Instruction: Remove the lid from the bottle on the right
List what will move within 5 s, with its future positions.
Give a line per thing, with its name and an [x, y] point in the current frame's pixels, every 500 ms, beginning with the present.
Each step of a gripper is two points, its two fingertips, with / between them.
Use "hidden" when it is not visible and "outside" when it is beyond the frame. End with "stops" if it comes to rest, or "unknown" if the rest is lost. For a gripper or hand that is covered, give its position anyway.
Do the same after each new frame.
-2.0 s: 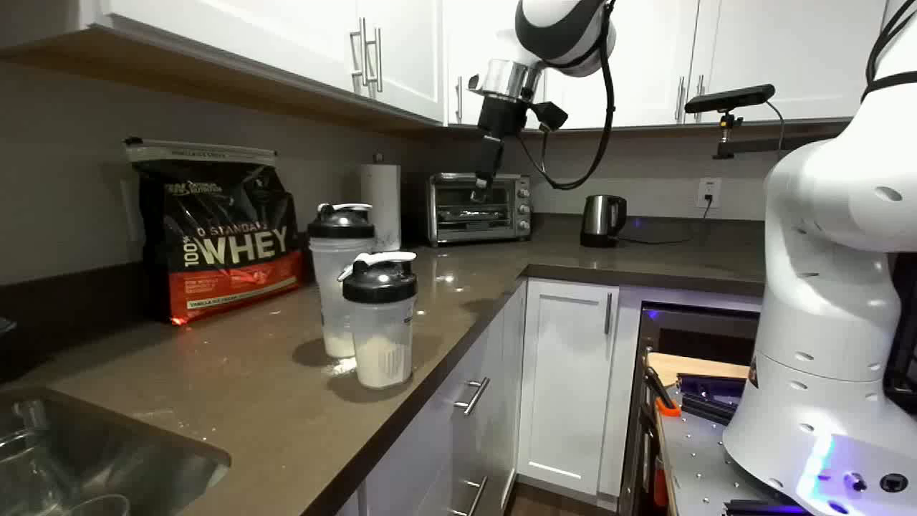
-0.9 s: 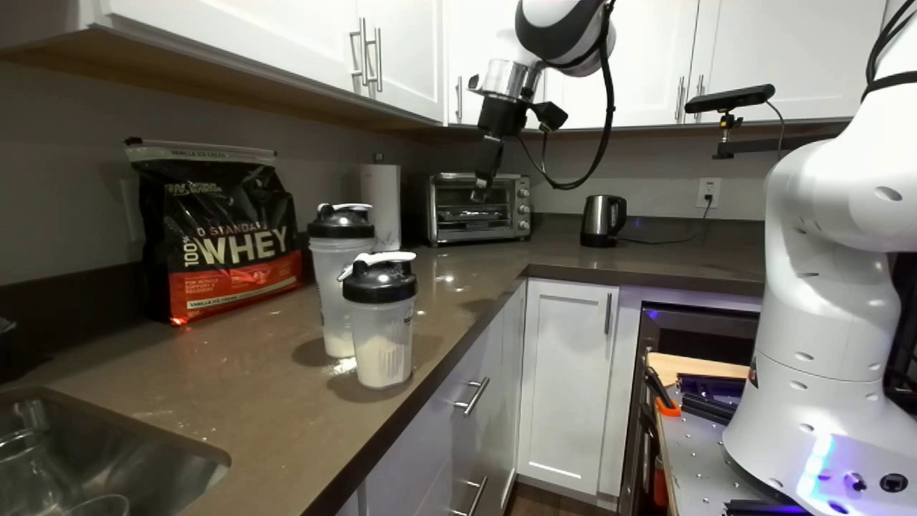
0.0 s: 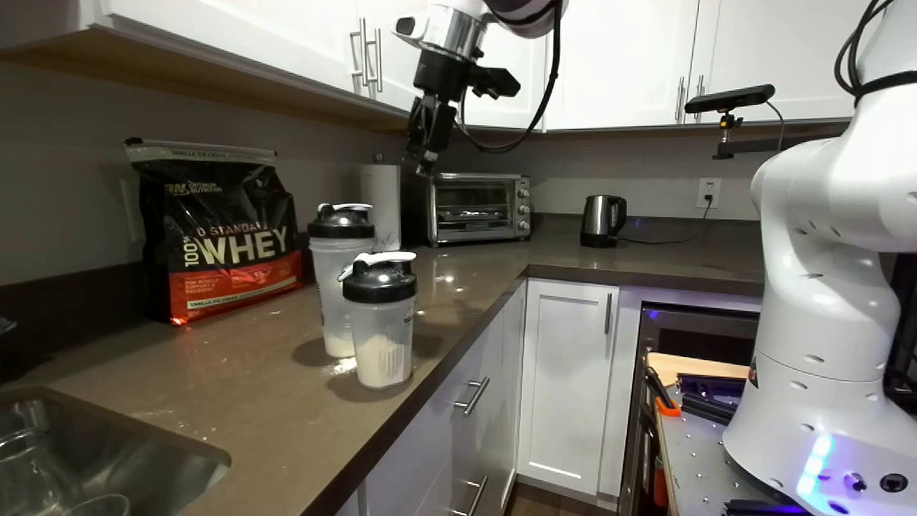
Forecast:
gripper: [409, 164]/[421, 176] [376, 174]/[392, 188] [365, 176]/[383, 185] [363, 179]/[381, 184] [355, 189]/[375, 194] [356, 199]/[373, 204] [358, 206]/[374, 211] [355, 210]/[367, 214] [352, 212]/[361, 216] stops

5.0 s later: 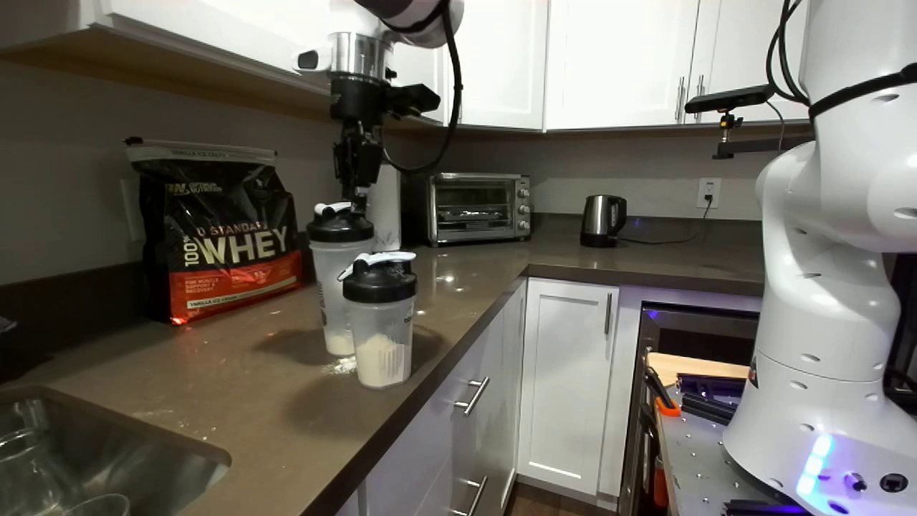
black shaker lid with white cap: [340, 225] [334, 216] [335, 215] [346, 202] [376, 202] [404, 210] [421, 226] [421, 241] [417, 255] [415, 267] [413, 279]
gripper: [350, 210]/[358, 213] [345, 203]/[353, 206] [347, 202]/[355, 205] [357, 190]/[363, 192] [384, 190]/[389, 192] [415, 200]/[419, 202] [432, 216]/[434, 219] [439, 233]/[440, 236] [429, 245]/[428, 248] [421, 257]/[420, 261] [422, 238]/[421, 245]

